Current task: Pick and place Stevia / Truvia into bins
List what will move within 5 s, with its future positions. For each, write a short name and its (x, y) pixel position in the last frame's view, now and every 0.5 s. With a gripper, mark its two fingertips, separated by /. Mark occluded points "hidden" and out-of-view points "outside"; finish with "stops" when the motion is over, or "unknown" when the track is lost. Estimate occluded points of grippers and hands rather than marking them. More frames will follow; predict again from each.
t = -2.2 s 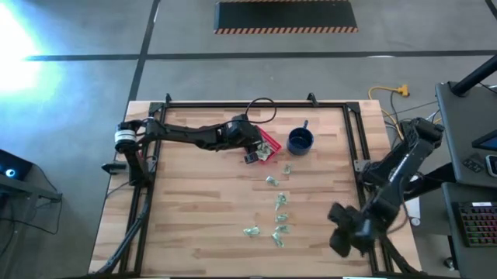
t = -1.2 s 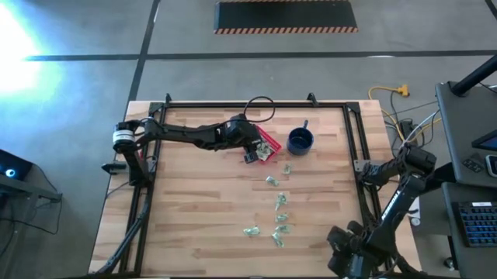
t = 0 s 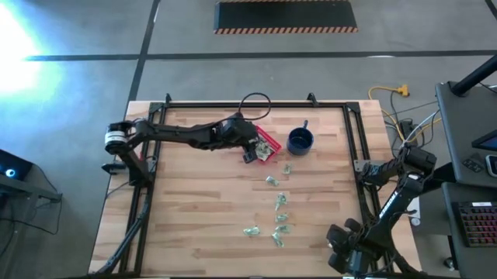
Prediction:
green sweetener packet: hidden hidden (289, 174) (280, 161) (266, 140) (262, 142) stops
robot's left gripper: (256, 133)/(259, 140) (235, 139)/(237, 147) (215, 150)/(218, 157) (219, 161)/(222, 168) (227, 166)/(229, 173) (236, 169)/(238, 176) (239, 193)/(239, 199) (247, 216)/(246, 223) (253, 222)/(253, 231) (250, 226)/(250, 235) (252, 227)/(253, 236)
robot's right gripper: (334, 248)/(335, 247) (314, 234)/(314, 234) (294, 190)/(294, 190) (276, 160)/(276, 160) (269, 141)/(269, 141) (265, 147)/(265, 147) (270, 160)/(271, 155) (308, 185)/(307, 181) (324, 192)/(324, 189) stops

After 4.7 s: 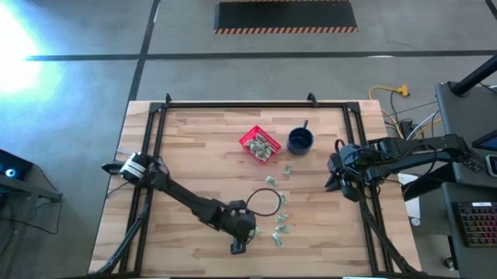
green sweetener packet: (252, 231) (253, 231) hidden hidden hidden hidden (263, 150) stops
robot's left gripper: (251, 228)/(251, 237) (253, 227)/(254, 234) (256, 230)/(256, 231) (278, 209)/(278, 210) (273, 155)/(273, 156) (257, 139)/(257, 139) (254, 137)/(254, 142) (244, 140)/(245, 148) (233, 148)/(236, 155) (234, 161)/(236, 169) (234, 163)/(236, 170)
robot's right gripper: (327, 191)/(326, 188) (327, 191)/(326, 188) (327, 191)/(326, 188) (324, 190)/(323, 188) (313, 183)/(312, 180) (299, 178)/(300, 175) (289, 183)/(290, 181) (290, 198)/(290, 195) (285, 197)/(284, 190) stops

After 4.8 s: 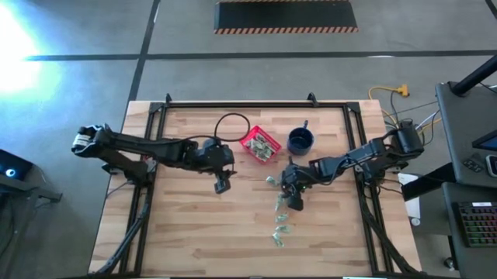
green sweetener packet: (282, 198) (279, 197) (276, 195) (273, 194) (268, 174) (263, 154) (260, 143) stops
robot's right gripper: (282, 197)/(282, 191) (282, 195)/(282, 195) (282, 195)/(282, 195) (273, 190)/(273, 190) (264, 153)/(264, 153) (266, 143)/(266, 143) (266, 160)/(267, 156) (277, 180)/(277, 177) (275, 182)/(276, 177) (275, 184)/(276, 180) (275, 182)/(275, 182)

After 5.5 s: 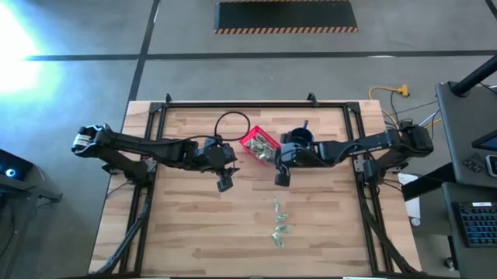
green sweetener packet: (265, 157) (261, 145) stops
robot's left gripper: (237, 159)/(239, 167) (237, 159)/(240, 167) (238, 159)/(241, 167) (238, 159)/(241, 167) (246, 161)/(248, 169) (246, 166)/(248, 173) stops
robot's right gripper: (269, 162)/(269, 162) (268, 146)/(268, 146) (263, 146)/(263, 145) (263, 151)/(264, 147) (282, 188)/(281, 184) (289, 171)/(290, 168) (286, 171)/(287, 164) (286, 175)/(288, 167) (287, 174)/(288, 169) (287, 172)/(287, 172) (284, 178)/(284, 178)

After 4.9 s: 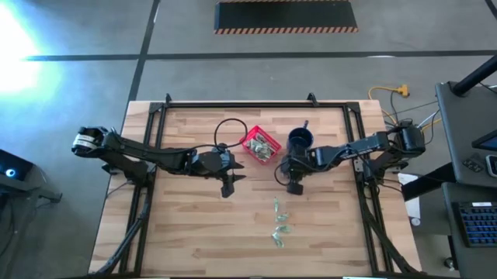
robot's left gripper: (244, 167)/(246, 175) (244, 167)/(245, 175) (244, 167)/(246, 175) (244, 167)/(246, 175) (244, 167)/(246, 175) (246, 174)/(247, 182) (269, 195)/(267, 204) (276, 194)/(273, 201) (280, 195)/(276, 202) (279, 198)/(275, 205) (275, 202)/(275, 202)
robot's right gripper: (287, 175)/(287, 175) (274, 166)/(274, 166) (268, 152)/(268, 152) (267, 159)/(268, 154) (281, 200)/(279, 196) (279, 196)/(277, 190) (314, 203)/(314, 197) (325, 211)/(325, 206) (329, 208)/(330, 203) (328, 205)/(329, 201) (326, 203)/(327, 200)

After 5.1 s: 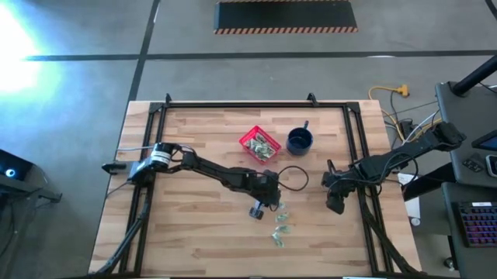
green sweetener packet: (280, 204) (278, 175) (274, 160) (269, 154) (264, 149) stops
green sweetener packet: (282, 218) (282, 218) (282, 218) (282, 218) (282, 218) (282, 218) (282, 218) (282, 217) (281, 216) (281, 216) (271, 203)
robot's left gripper: (275, 202)/(275, 202) (280, 186)/(280, 186) (258, 145)/(258, 145) (252, 133)/(252, 133) (247, 131)/(249, 138) (244, 144)/(246, 152) (235, 144)/(237, 152) (233, 150)/(235, 157) stops
robot's right gripper: (326, 203)/(327, 200) (324, 202)/(325, 199) (315, 199)/(315, 197) (309, 195)/(311, 193) (302, 197)/(303, 194) (299, 200)/(298, 194) (291, 212)/(289, 203) (285, 220)/(283, 212) (285, 218)/(284, 213) (285, 216)/(285, 216) (276, 208)/(276, 208)

